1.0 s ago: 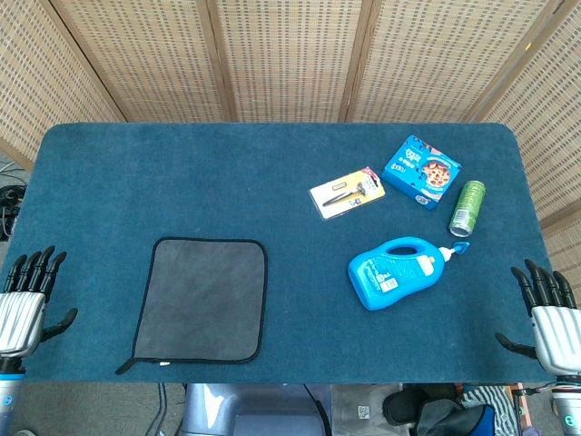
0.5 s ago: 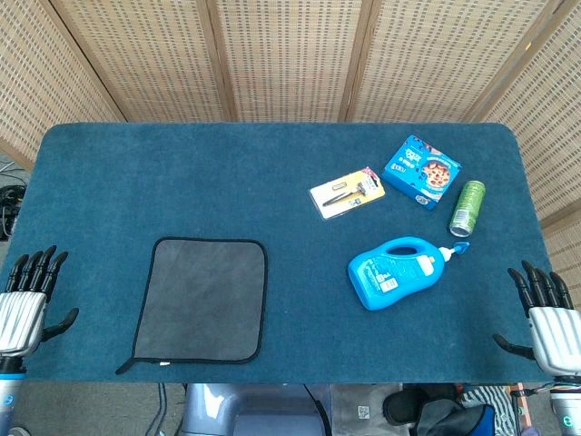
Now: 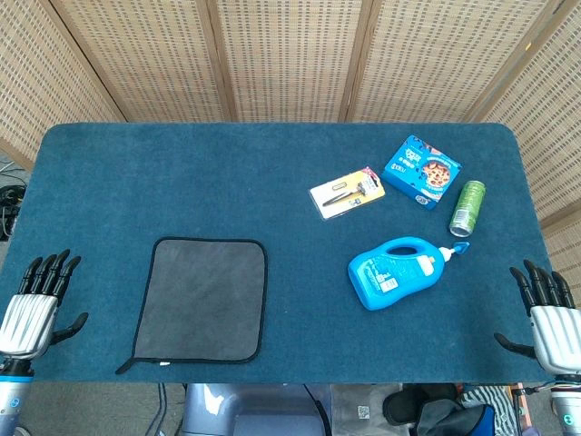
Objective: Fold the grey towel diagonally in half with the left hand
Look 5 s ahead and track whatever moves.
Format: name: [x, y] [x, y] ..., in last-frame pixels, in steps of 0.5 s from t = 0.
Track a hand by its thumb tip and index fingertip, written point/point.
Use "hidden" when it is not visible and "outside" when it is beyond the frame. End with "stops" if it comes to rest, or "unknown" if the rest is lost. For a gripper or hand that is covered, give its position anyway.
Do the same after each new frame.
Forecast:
left robot hand: [86, 313]/[79, 257] [103, 323]/[104, 269] [125, 340]/[136, 293] [132, 352]/[146, 315] [133, 366]/[149, 332] [136, 364]/[152, 329] [139, 360]/[153, 328] [143, 353]/[153, 330] [145, 346]/[148, 339] [143, 338]/[143, 334] [153, 306]/[152, 301]
right robot hand: [496, 334]/[511, 268] [496, 334]/[511, 268] [498, 334]/[515, 268] [499, 334]/[516, 267] [499, 332]/[518, 266] stops

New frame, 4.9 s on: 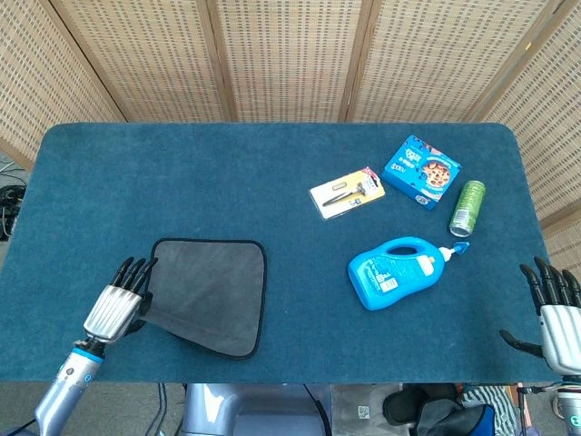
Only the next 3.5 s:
grey towel with green underside: [205, 292] [216, 285] [220, 283] [223, 282] stops
left robot hand: [146, 314]/[145, 310] [179, 275]/[181, 266] [212, 262]/[217, 253] [232, 256]/[236, 249] [237, 258]/[241, 250] [231, 263]/[251, 231] [214, 269]/[241, 218] [202, 273]/[225, 219]

